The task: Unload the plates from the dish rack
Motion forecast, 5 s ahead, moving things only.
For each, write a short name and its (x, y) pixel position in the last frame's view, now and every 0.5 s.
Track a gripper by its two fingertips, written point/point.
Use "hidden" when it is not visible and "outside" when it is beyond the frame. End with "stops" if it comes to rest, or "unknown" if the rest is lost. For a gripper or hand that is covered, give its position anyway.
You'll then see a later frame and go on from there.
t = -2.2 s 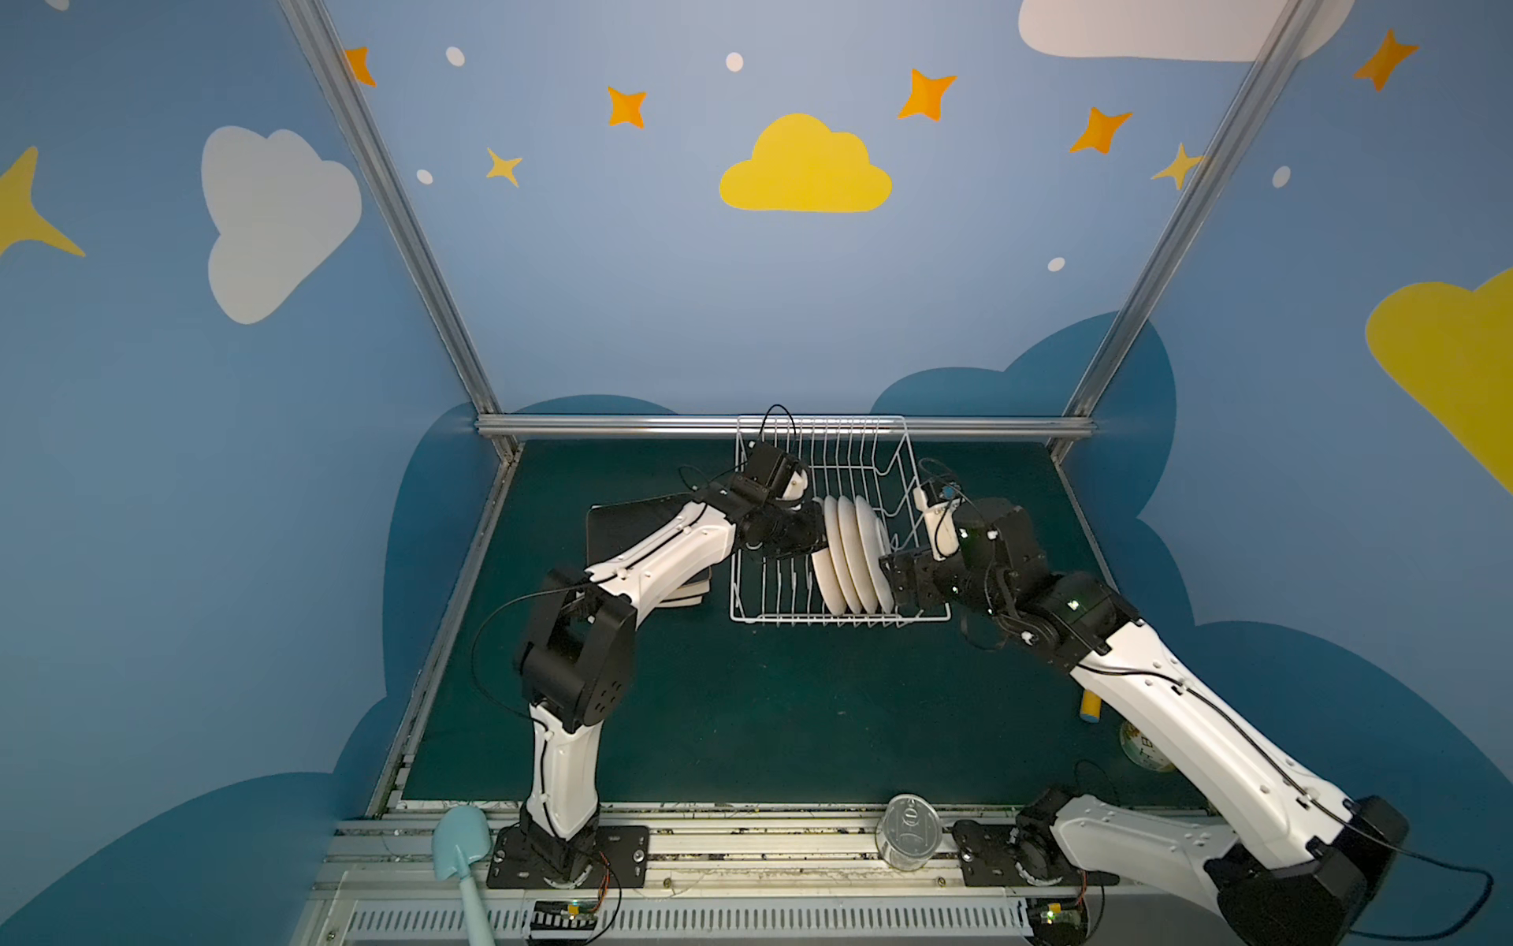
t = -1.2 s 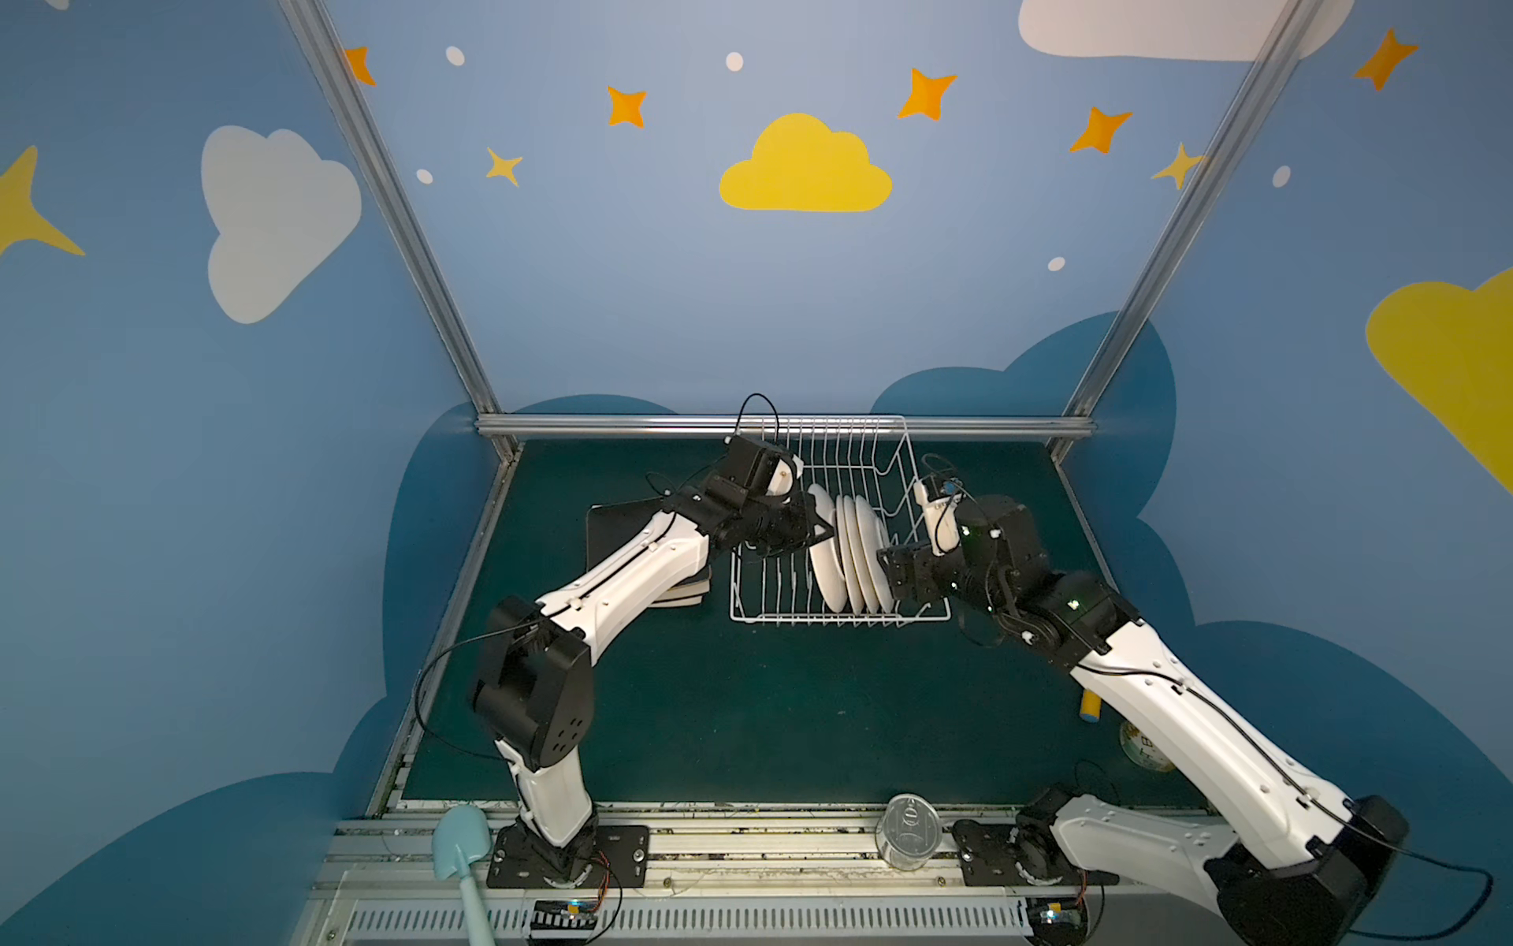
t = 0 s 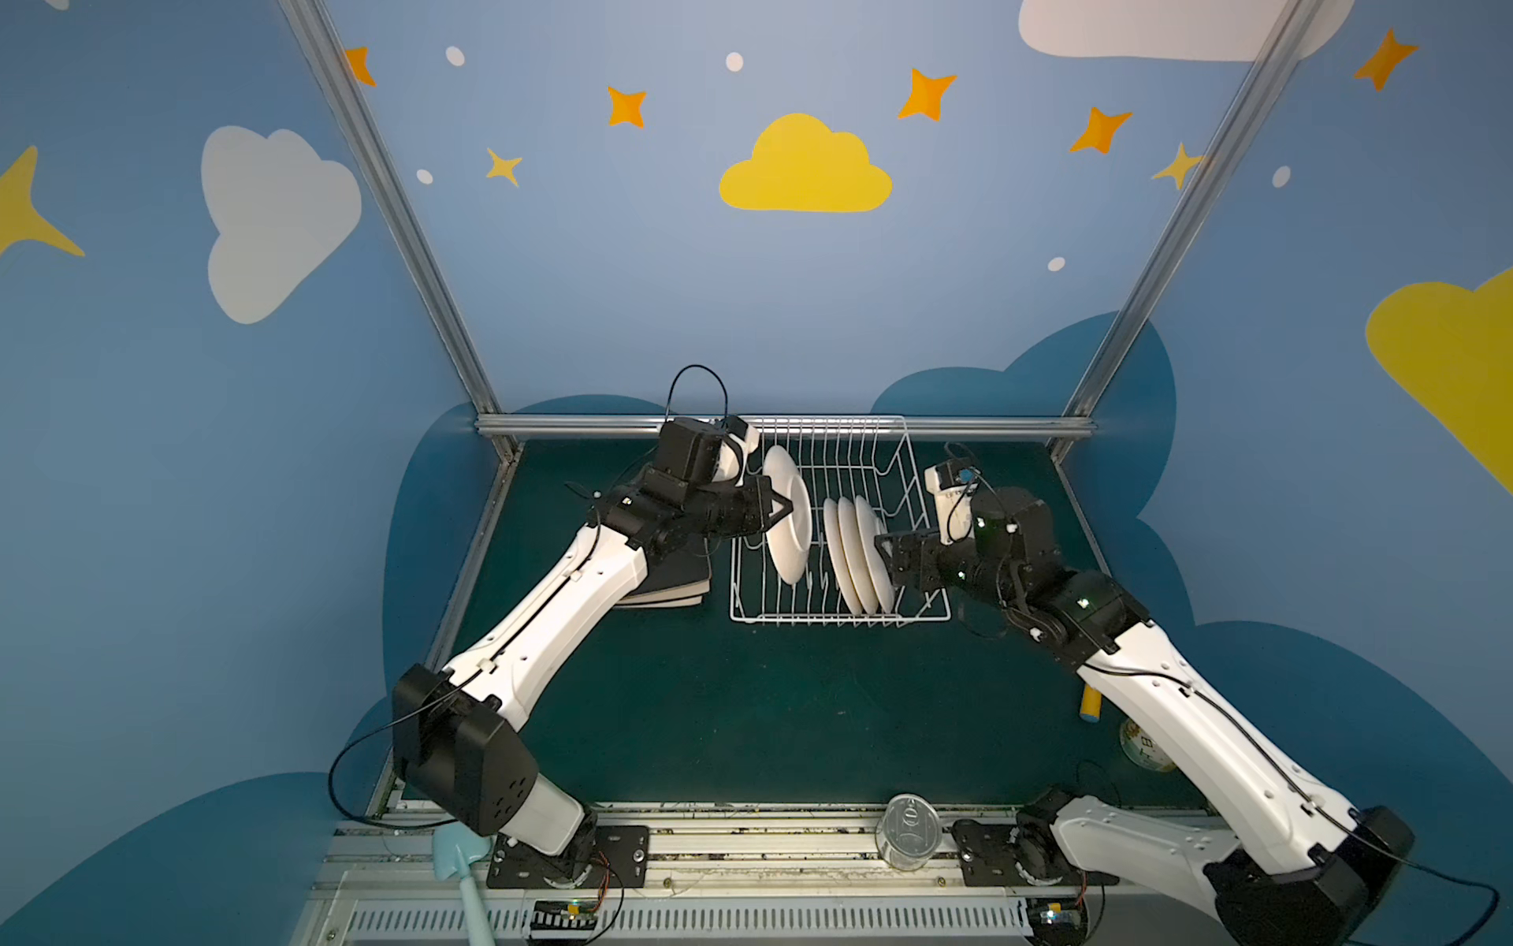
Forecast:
white plate with orange sunburst: (787, 516) (787, 499) (790, 505) (798, 512) (808, 518) (813, 518) (824, 503) stops
left gripper: (792, 506)/(785, 511) (777, 504)/(780, 511) (775, 528)/(782, 535) (785, 545)/(791, 552) (795, 553)/(800, 561) (799, 554)/(803, 563) (779, 536)/(797, 553) (760, 504)/(780, 532) (775, 482)/(775, 508) (803, 494)/(795, 504) (794, 499)/(790, 506)
right gripper: (875, 539)/(891, 577) (898, 494)/(908, 525) (895, 475)/(905, 504) (864, 487)/(880, 512) (836, 512)/(855, 529) (838, 524)/(849, 532) (851, 512)/(859, 519) stops

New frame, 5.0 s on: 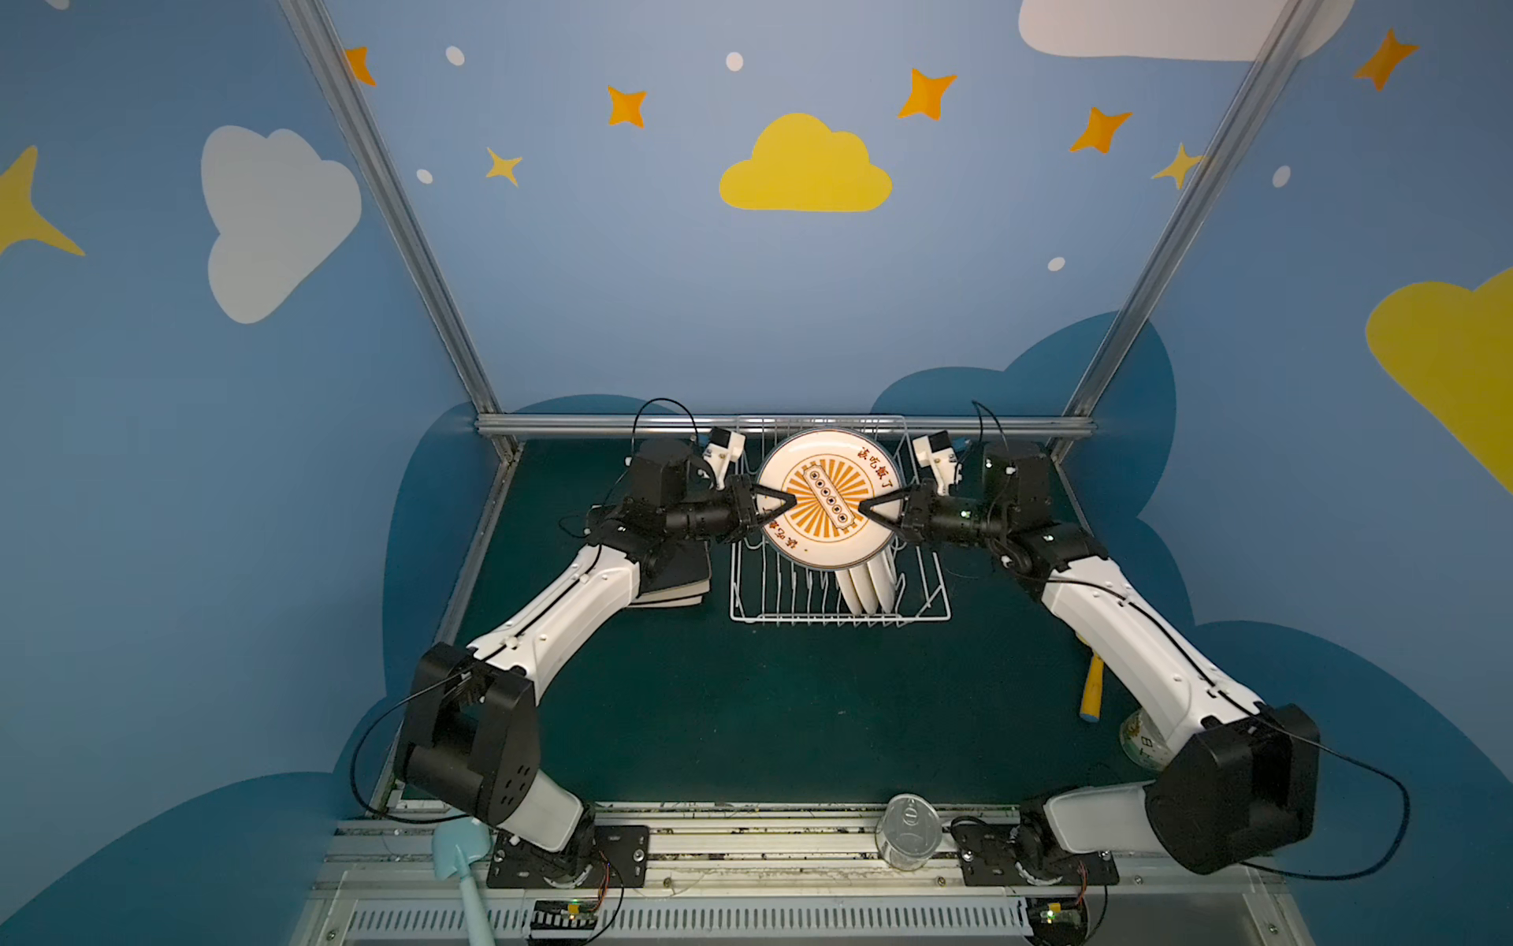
white plate with orange sunburst: (827, 497) (816, 510) (795, 561) (767, 650) (754, 705) (761, 699) stops
left gripper: (794, 499)/(790, 506) (783, 511)/(778, 518) (762, 558)/(757, 564) (734, 645)/(729, 650) (723, 701)/(718, 705) (731, 694)/(726, 699) (740, 683)/(730, 693) (748, 666)/(724, 687) (735, 636)/(716, 655) (743, 553)/(732, 576) (771, 533)/(761, 555)
right gripper: (856, 506)/(863, 511) (856, 499)/(870, 514) (861, 532)/(877, 554) (855, 607)/(871, 624) (847, 639)/(866, 652) (846, 645)/(865, 657) (848, 646)/(867, 659) (849, 646)/(868, 660) (850, 638)/(869, 654) (855, 609)/(874, 631) (867, 599)/(883, 623)

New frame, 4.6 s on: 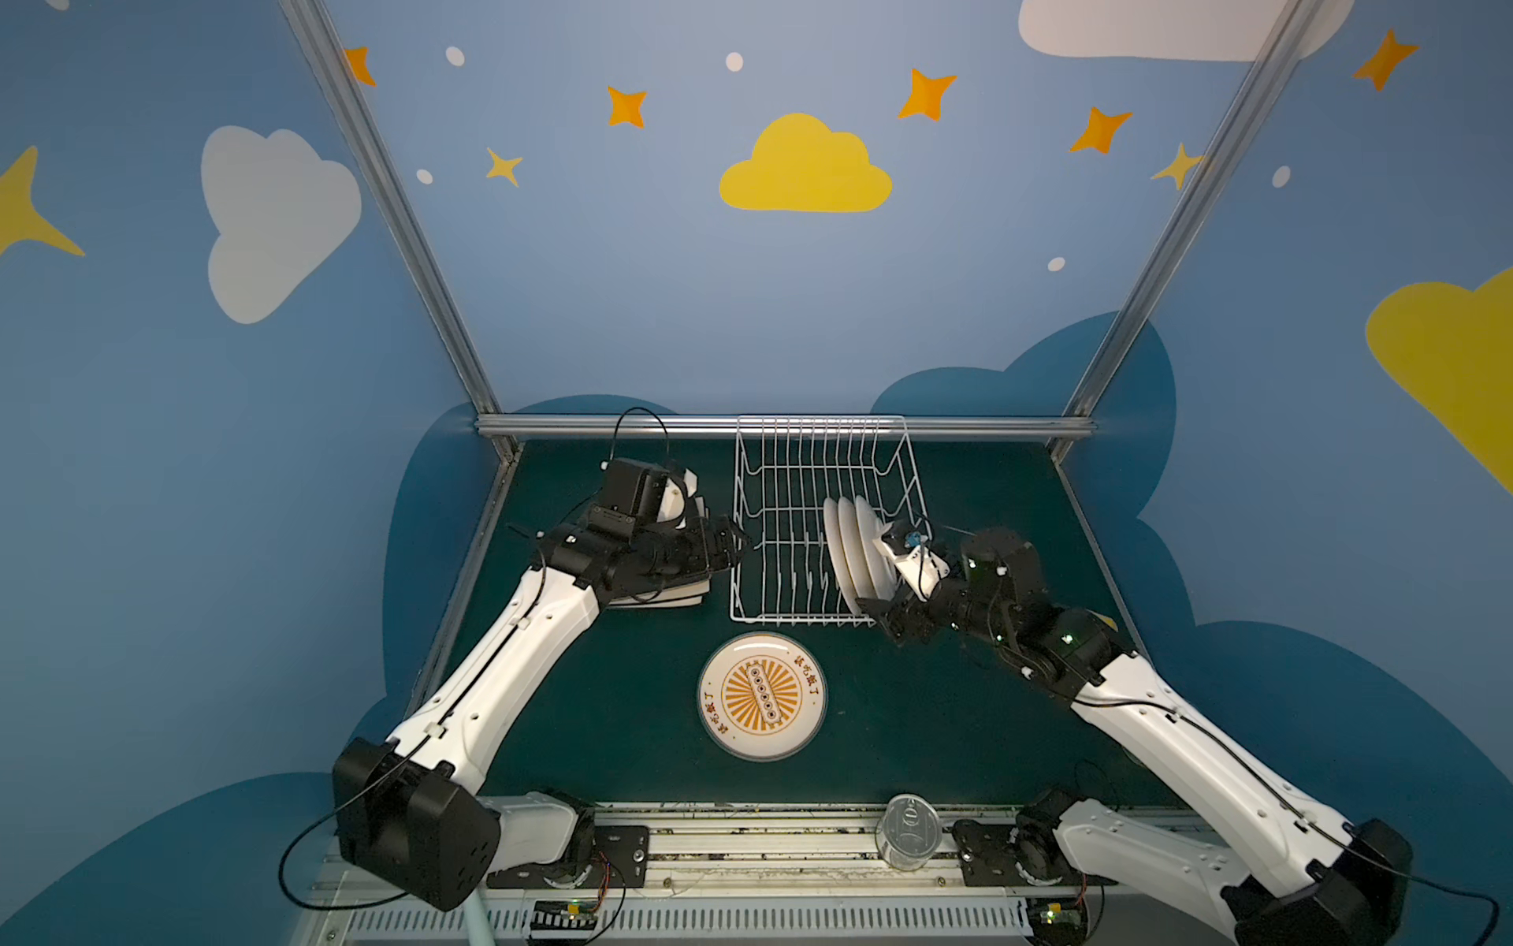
white plate with orange sunburst: (842, 556) (842, 556) (842, 556) (842, 556) (842, 556) (842, 556) (837, 550) (832, 549) (821, 538) (809, 528) (791, 510)
left gripper: (745, 537)/(735, 561) (777, 532)/(767, 554) (809, 527)/(800, 548) (842, 523)/(832, 542) (845, 532)/(836, 544) (846, 538)/(839, 544) (844, 530)/(837, 534) (837, 530)/(830, 534) (824, 522)/(817, 526) (812, 512)/(805, 516) (795, 501)/(788, 507)
right gripper: (856, 603)/(875, 627) (870, 598)/(885, 622) (884, 592)/(895, 617) (898, 587)/(905, 613) (898, 587)/(905, 613) (898, 587)/(905, 613) (898, 585)/(905, 611) (898, 582)/(905, 608) (893, 575)/(901, 605) (887, 570)/(896, 601) (881, 553)/(893, 584)

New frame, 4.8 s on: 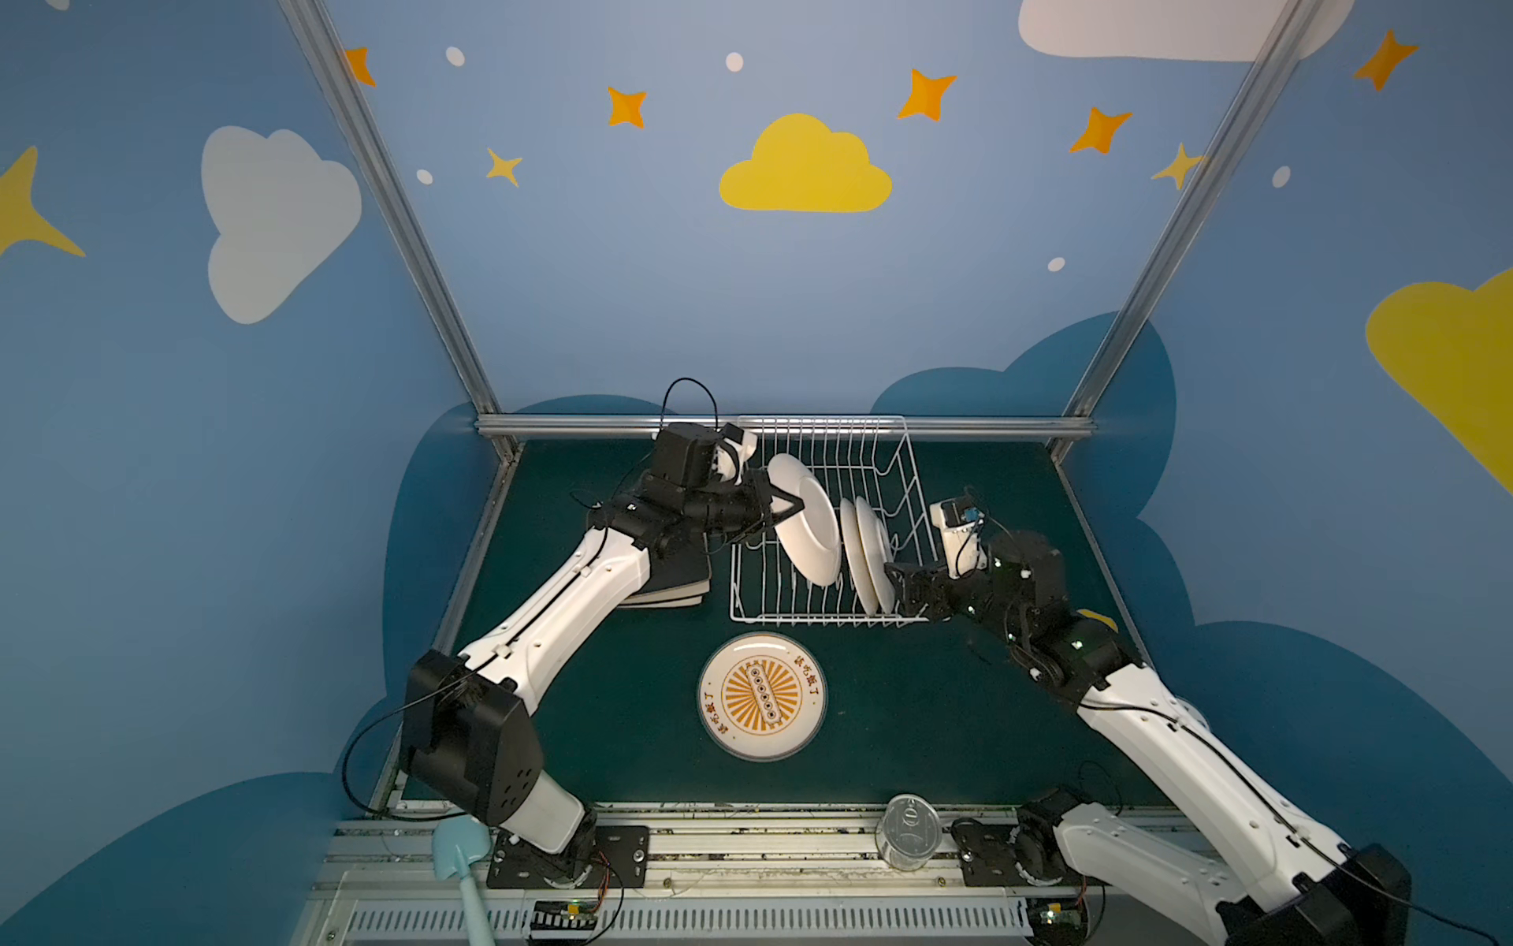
white plate with orange sunburst: (801, 520) (775, 495) (765, 485) (776, 507) (783, 528) (785, 523) (799, 516) (814, 510) stops
left gripper: (804, 506)/(797, 511) (782, 494)/(775, 500) (764, 497)/(762, 504) (762, 533)/(768, 540) (776, 563)/(781, 571) (780, 558)/(785, 568) (764, 523)/(792, 568) (761, 503)/(780, 541) (758, 483)/(768, 514) (772, 486)/(774, 507) (799, 504)/(792, 513)
right gripper: (884, 565)/(896, 596) (875, 534)/(889, 565) (873, 498)/(886, 528) (870, 474)/(882, 504) (835, 497)/(853, 520) (809, 523)/(825, 532) (820, 516)/(830, 523) (836, 510)/(845, 517) stops

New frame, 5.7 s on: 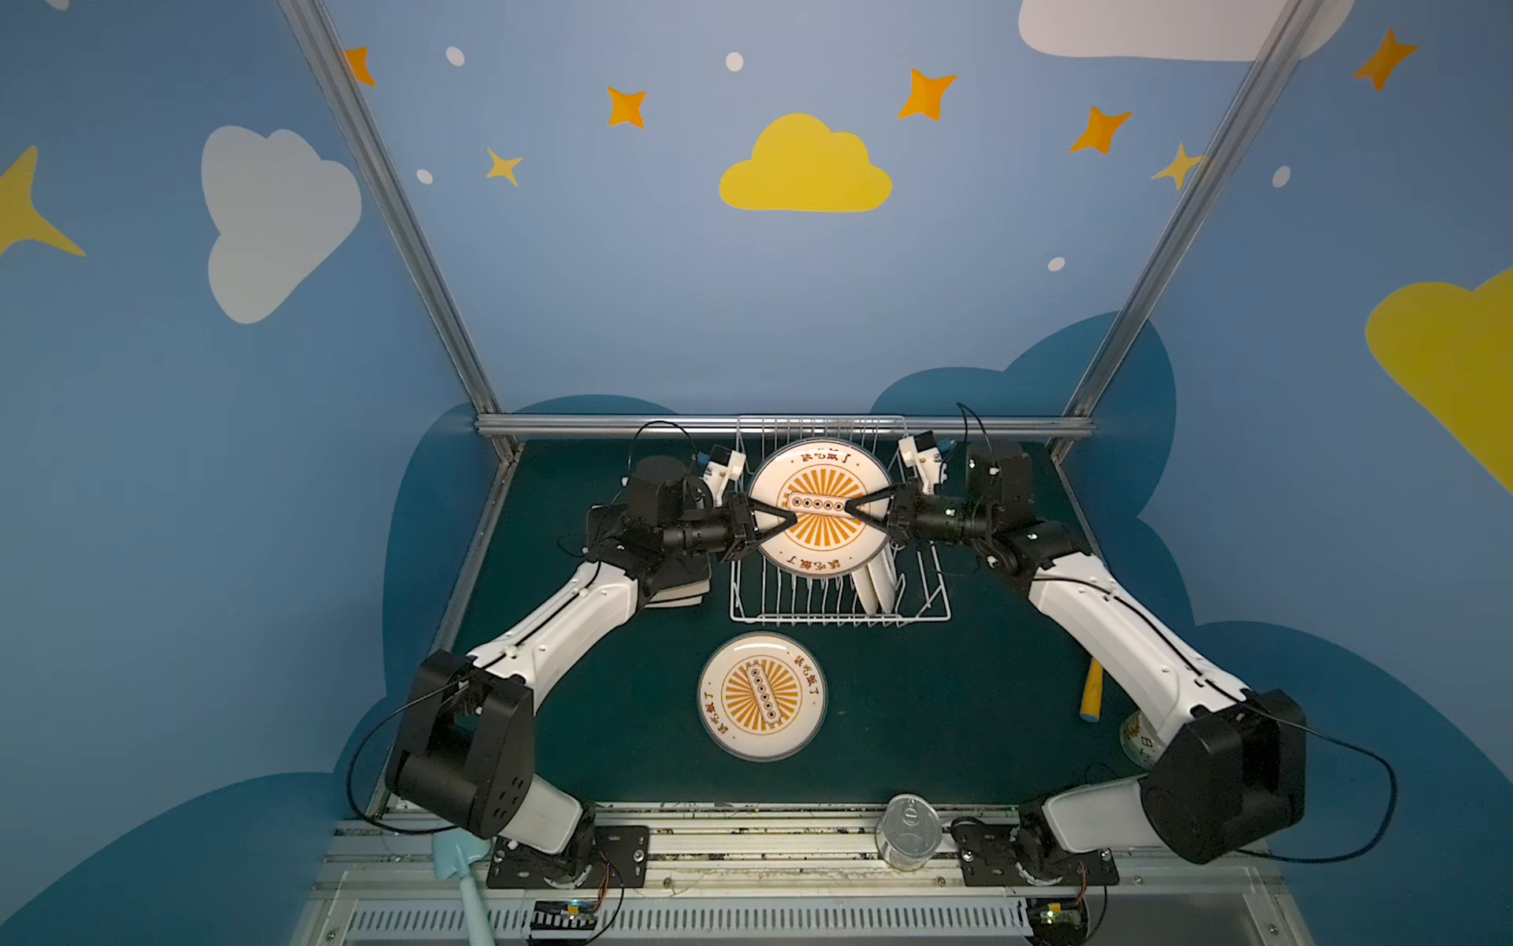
white plate with orange sunburst: (820, 506) (820, 511) (797, 523) (758, 605) (733, 684) (736, 695) (739, 693) (744, 693) stops
left gripper: (797, 518)/(792, 523) (797, 520)/(792, 525) (771, 534)/(766, 539) (733, 615)/(728, 621) (710, 693)/(705, 698) (712, 704)/(707, 709) (715, 702)/(710, 707) (722, 699)/(715, 704) (735, 692)/(721, 702) (745, 687)/(723, 702) (755, 682)/(725, 702)
right gripper: (844, 504)/(851, 511) (837, 504)/(851, 516) (846, 506)/(863, 525) (846, 546)/(862, 568) (837, 583)/(854, 604) (828, 601)/(845, 619) (822, 613)/(841, 628) stops

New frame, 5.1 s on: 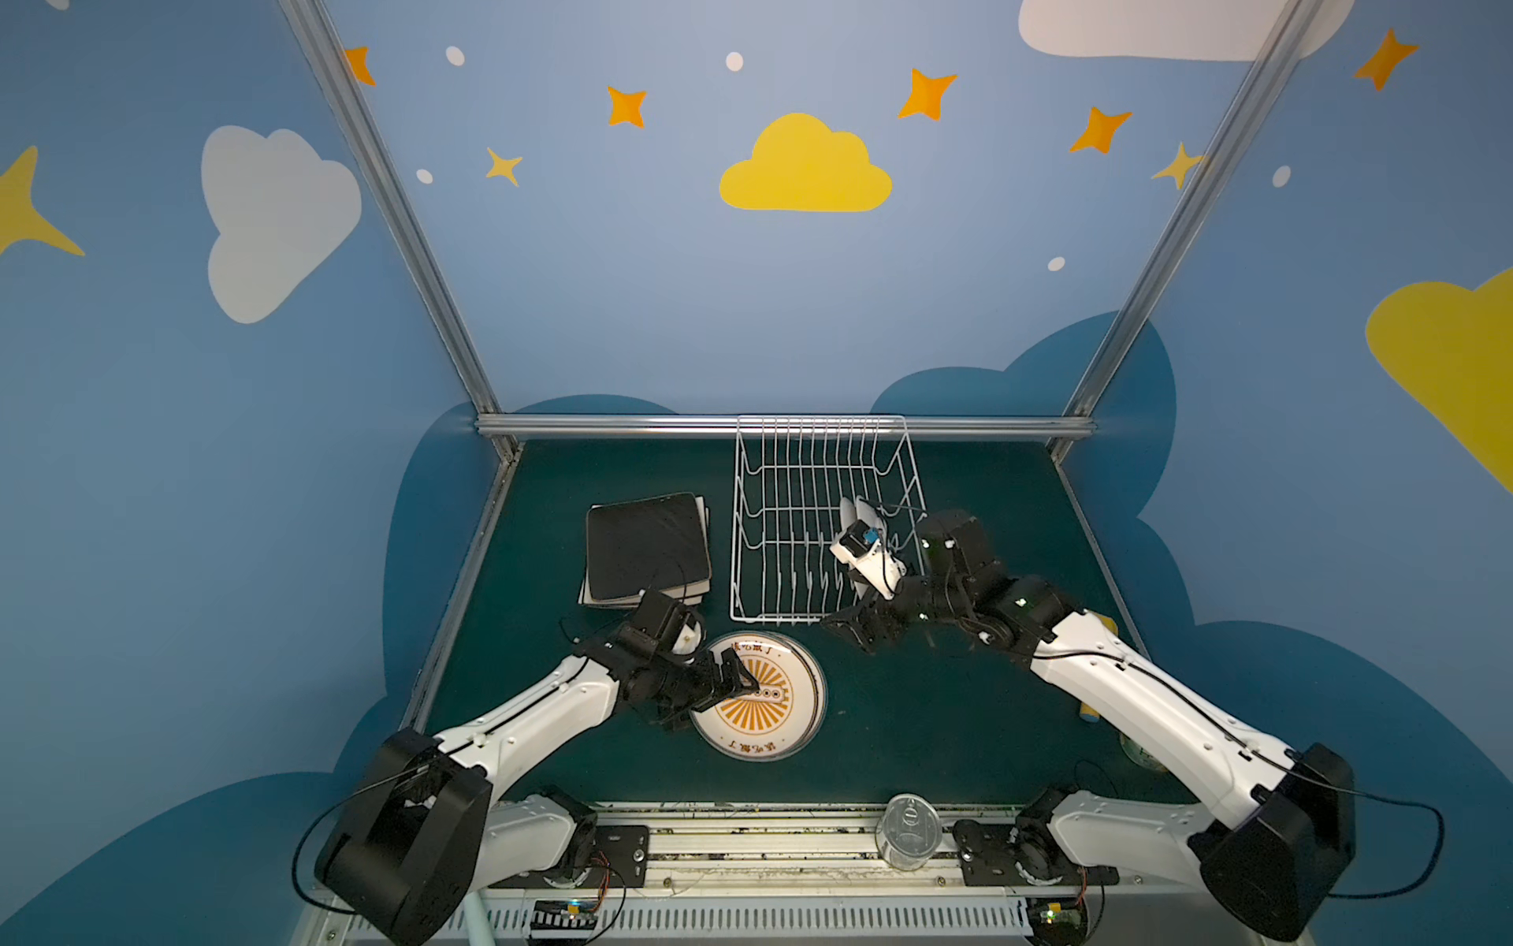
left gripper: (756, 681)/(726, 702) (753, 678)/(719, 694) (750, 675)/(716, 688) (755, 649)/(729, 663) (782, 577)/(766, 594) (819, 531)/(806, 548) (850, 534)/(836, 547) (859, 535)/(847, 547) (861, 540)/(852, 549) stops
right gripper: (818, 620)/(839, 634) (818, 620)/(839, 634) (822, 618)/(842, 633) (836, 608)/(854, 627) (865, 594)/(879, 618) (896, 590)/(907, 618) (914, 599)/(921, 627) stops

